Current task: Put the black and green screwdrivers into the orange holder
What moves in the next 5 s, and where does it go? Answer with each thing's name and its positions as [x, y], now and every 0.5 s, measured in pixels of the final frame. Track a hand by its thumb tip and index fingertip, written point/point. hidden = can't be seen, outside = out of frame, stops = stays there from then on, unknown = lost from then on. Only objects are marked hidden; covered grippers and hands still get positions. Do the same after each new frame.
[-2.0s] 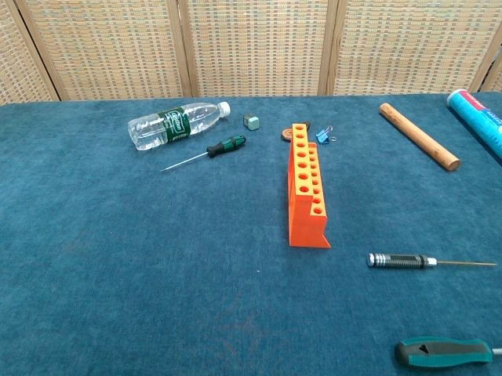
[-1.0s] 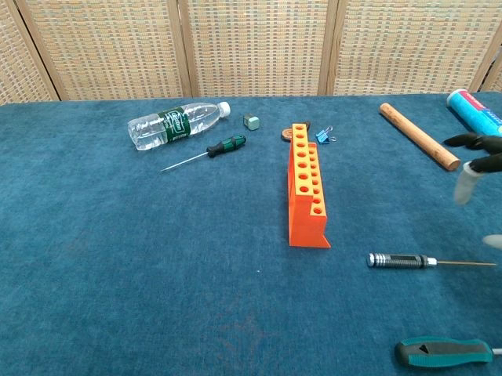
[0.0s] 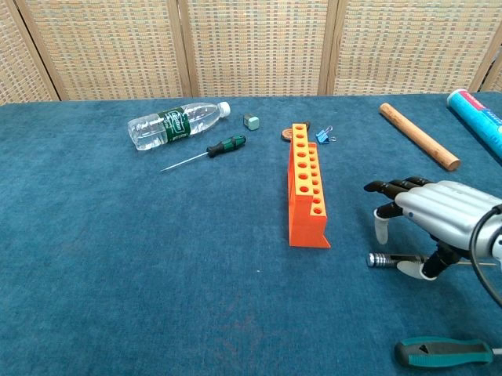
black and silver screwdriver: [420, 262] [420, 262] [420, 259] [411, 233] [387, 172] [358, 69] [336, 88] [323, 108] [318, 111] [322, 108] [323, 113]
five-fingered robot hand: [398, 265]/[383, 242] [391, 272]/[376, 250] [389, 271]/[380, 255] [388, 241]/[381, 225] [387, 168]/[380, 150] [374, 28]/[372, 22] [346, 48]/[342, 42] [327, 71]/[323, 63] [322, 77]/[318, 68] [325, 72]/[322, 64] [325, 79]/[321, 70]

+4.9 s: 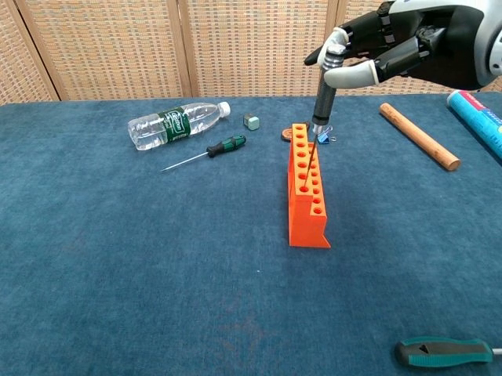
black and silver screwdriver: [323, 110] [322, 121] [314, 144] [312, 156] [310, 167] [308, 173] [306, 175] stops
five-fingered robot hand: [325, 77]/[322, 67] [322, 88]/[319, 79] [316, 114]/[313, 105] [315, 127]/[311, 118] [311, 144]/[308, 132] [308, 149]/[305, 138] [305, 152]/[302, 141] [302, 154]/[299, 143] [301, 153]/[298, 144] [301, 150]/[291, 140] [301, 147]/[282, 124]

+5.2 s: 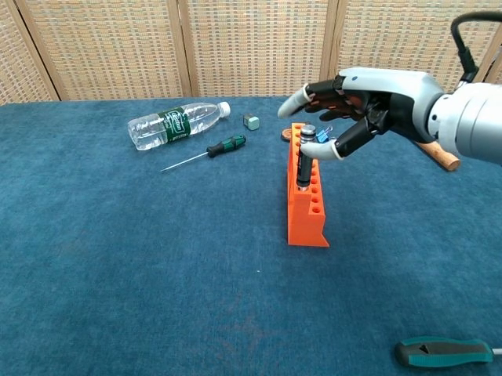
five-fingered robot hand: [301, 148]/[280, 116] [319, 139]/[295, 57] [391, 126]/[348, 112] [366, 114]/[325, 117] [346, 114]/[313, 125] [341, 119]/[312, 133] [354, 133]/[322, 105] [414, 205]/[367, 139] [462, 298]/[404, 231] [480, 367]/[419, 308] [471, 374]/[421, 324]

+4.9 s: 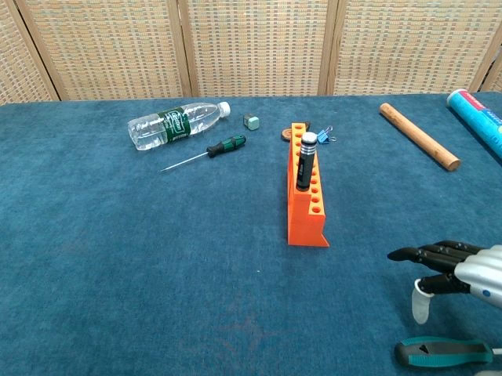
large green-handled screwdriver: [460, 352] [460, 352] [454, 338] [433, 251] [425, 117] [386, 53] [353, 45] [325, 51] [318, 62] [316, 69] [316, 76]
five-fingered robot hand: [475, 374]/[421, 322] [452, 372]/[418, 332] [443, 358]/[421, 327] [427, 270]/[411, 239] [419, 126]/[412, 100] [385, 44]/[382, 25] [350, 32]/[348, 13] [320, 37]/[318, 19] [312, 54]/[310, 36] [310, 61]/[308, 45] [309, 70]/[307, 53]

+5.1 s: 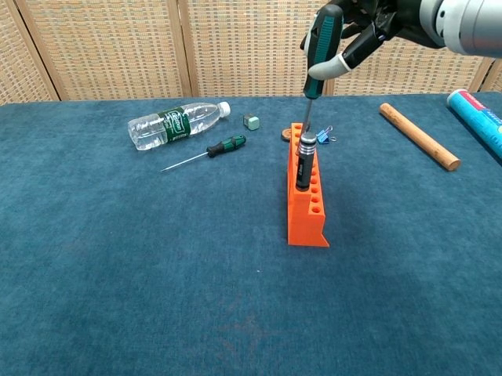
large green-handled screwdriver: [316, 77] [314, 90] [313, 104] [313, 114] [312, 121] [311, 128] [309, 136] [305, 138] stops
five-fingered robot hand: [309, 71]/[307, 55] [308, 85]/[305, 68] [307, 99]/[304, 82] [307, 108]/[305, 91] [307, 116]/[305, 101] [305, 123]/[303, 109] [304, 131]/[301, 118] [301, 132]/[296, 120] [302, 128]/[293, 113] [303, 120]/[291, 96] [407, 89]/[402, 0]

